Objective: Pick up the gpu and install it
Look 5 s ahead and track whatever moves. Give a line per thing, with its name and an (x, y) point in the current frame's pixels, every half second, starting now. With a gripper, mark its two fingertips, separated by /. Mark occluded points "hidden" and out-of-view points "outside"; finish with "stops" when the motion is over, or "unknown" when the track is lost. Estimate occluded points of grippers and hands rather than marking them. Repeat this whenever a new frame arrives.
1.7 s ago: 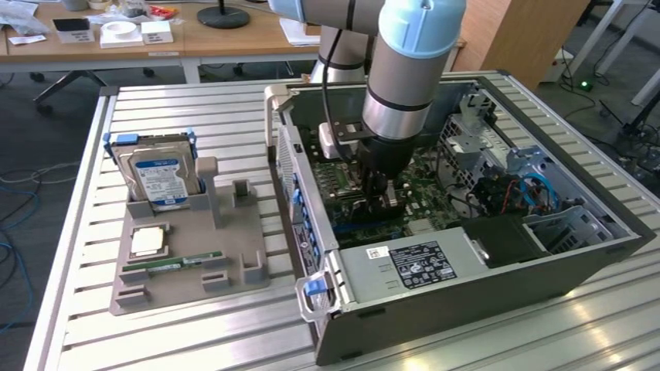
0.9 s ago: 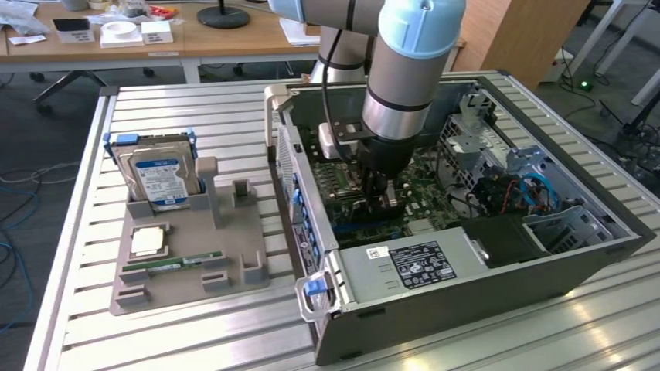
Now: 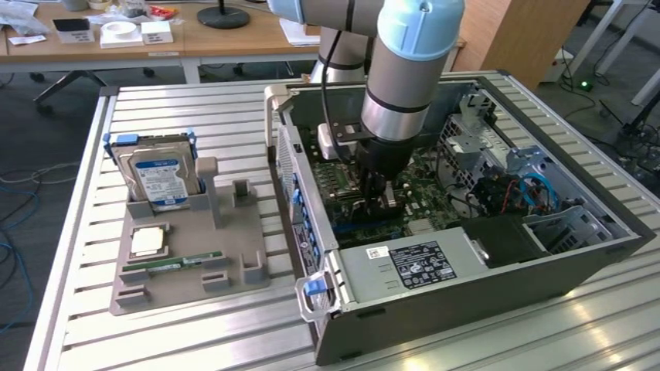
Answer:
gripper: (364, 208)/(367, 217) (364, 205)/(369, 217) (366, 200)/(370, 212) (368, 193)/(372, 205) (370, 186)/(374, 198) (371, 180)/(376, 192) (373, 174)/(378, 186) (374, 168)/(379, 180) (376, 163)/(381, 175) (377, 158)/(383, 170) (377, 157)/(383, 170)

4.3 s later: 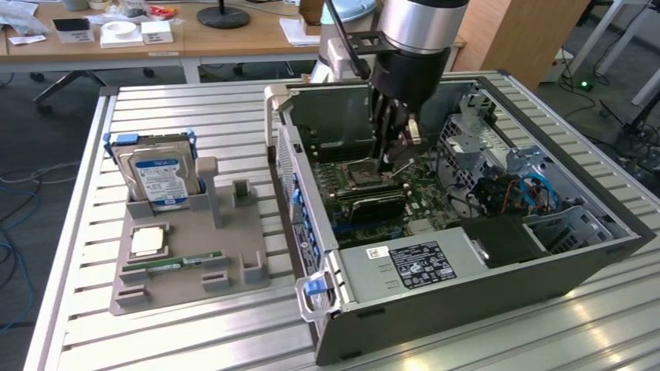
gripper: (377, 160)/(382, 172) (377, 157)/(383, 170) (377, 157)/(383, 170) (377, 157)/(383, 170) (378, 160)/(382, 168) (380, 163)/(380, 164) (380, 163)/(380, 164) (380, 165)/(380, 165) (378, 169)/(378, 170) (377, 174)/(377, 174) (376, 178)/(376, 178)

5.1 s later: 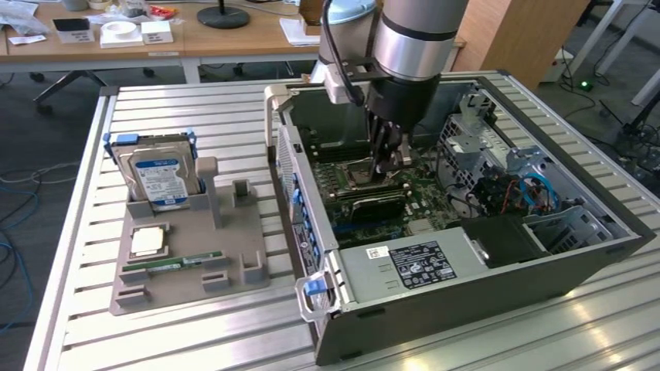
gripper: (376, 179)/(376, 179) (374, 183)/(374, 183) (373, 187)/(373, 187) (371, 191)/(371, 191) (370, 195)/(370, 195) stops

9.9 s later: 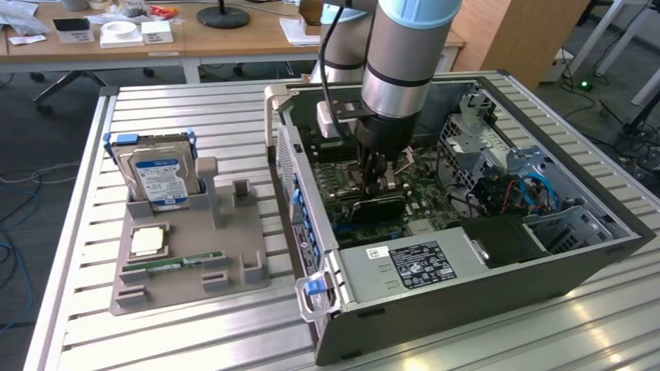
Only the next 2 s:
gripper: (366, 198)/(366, 198) (367, 193)/(367, 194) (368, 189)/(369, 189) (370, 184)/(370, 184) (371, 178)/(371, 178)

